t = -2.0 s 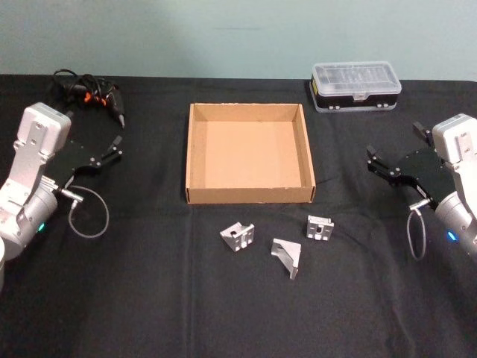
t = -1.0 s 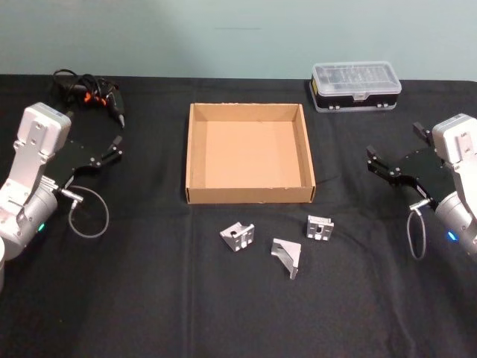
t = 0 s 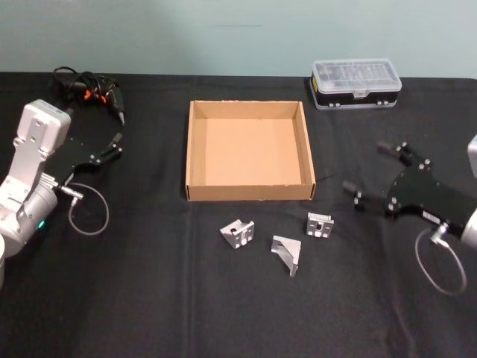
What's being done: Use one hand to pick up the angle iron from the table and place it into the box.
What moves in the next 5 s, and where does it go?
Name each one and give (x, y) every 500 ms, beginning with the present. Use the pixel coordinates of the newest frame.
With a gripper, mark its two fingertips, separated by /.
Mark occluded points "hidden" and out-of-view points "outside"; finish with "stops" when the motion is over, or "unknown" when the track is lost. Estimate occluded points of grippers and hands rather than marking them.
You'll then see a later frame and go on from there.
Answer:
silver angle bracket: (320, 227) (320, 227) (320, 227) (320, 227) (320, 227) (320, 227) (320, 227) (320, 227) (319, 205) (315, 129) (276, 105)
robot's right gripper: (347, 190)/(379, 151) (332, 241)/(352, 197) (319, 245)/(337, 206) (314, 243)/(333, 206) (310, 246)/(327, 208) (311, 242)/(326, 211) (316, 233)/(322, 219) (320, 228)/(322, 224) (320, 204)/(322, 200) (317, 127)/(319, 123) (273, 105)/(275, 102)

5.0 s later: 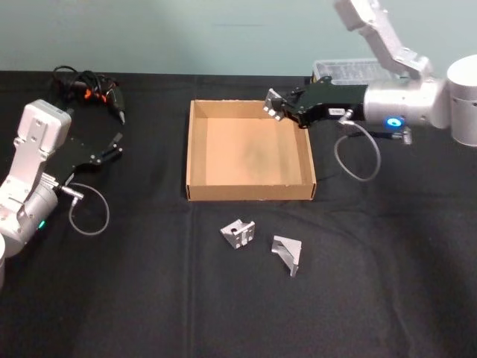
silver angle bracket: (276, 105) (256, 121) (241, 134) (241, 139) (242, 143) stops
robot's right gripper: (273, 105)/(275, 102) (244, 123)/(246, 119) (236, 137)/(238, 134) (236, 140)/(239, 136) (230, 145)/(241, 131) (224, 150)/(245, 121) (233, 135)/(259, 102) (274, 181)/(296, 142) (298, 234)/(313, 190) (296, 256)/(308, 210) (287, 271)/(297, 226)

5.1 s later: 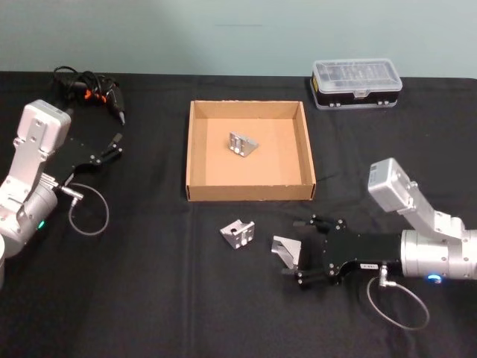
silver angle bracket: (288, 256) (288, 256) (288, 256) (288, 256) (286, 248) (285, 221) (285, 181) (290, 157) (294, 141) (288, 131) (282, 122)
robot's right gripper: (286, 276)/(296, 231) (283, 280)/(293, 235) (283, 277)/(292, 238) (285, 268)/(290, 245) (285, 268)/(290, 244) (280, 231)/(287, 207) (280, 190)/(289, 168) (284, 168)/(295, 148) (286, 155)/(299, 137) (280, 143)/(294, 126) (275, 127)/(289, 111)

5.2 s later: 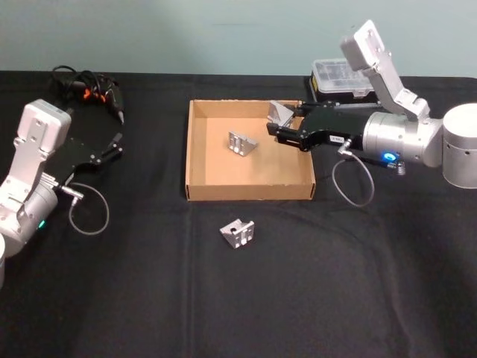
silver angle bracket: (279, 119) (276, 128) (272, 136) (268, 145) (267, 147) (267, 148) (269, 153) stops
robot's right gripper: (271, 130)/(285, 114) (264, 136)/(277, 120) (260, 147)/(272, 132) (259, 155)/(272, 139) (258, 158)/(270, 142) (258, 158)/(270, 142) (258, 158)/(270, 142) (254, 164)/(276, 136) (253, 164)/(276, 135) (254, 162)/(277, 132) (257, 160)/(280, 127)

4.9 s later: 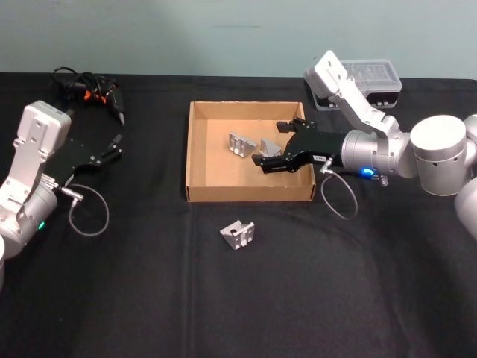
robot's right gripper: (256, 161)/(279, 129) (259, 155)/(282, 122) (255, 147)/(280, 111) (253, 155)/(278, 117) (243, 181)/(267, 142) (235, 201)/(259, 163) (229, 224)/(254, 184) (223, 234)/(251, 195) (223, 237)/(254, 203) (221, 243)/(253, 212) (220, 249)/(253, 219)

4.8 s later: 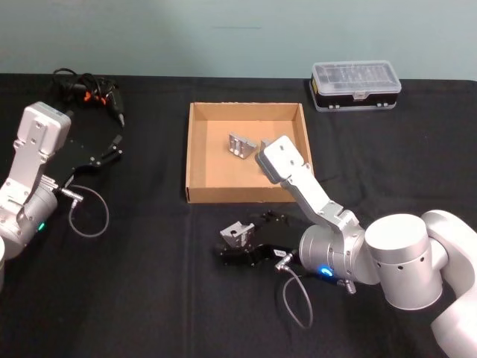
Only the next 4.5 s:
silver angle bracket: (238, 236) (238, 236) (236, 233) (230, 203) (238, 156) (240, 155) (240, 169) (244, 174) stops
robot's right gripper: (220, 249)/(252, 219) (223, 246)/(249, 221) (228, 240)/(244, 226) (220, 219)/(236, 203) (231, 159)/(248, 144) (231, 161)/(247, 148) (230, 163)/(245, 150) (223, 169)/(253, 143) (251, 130)/(289, 103) (310, 139)/(353, 117)

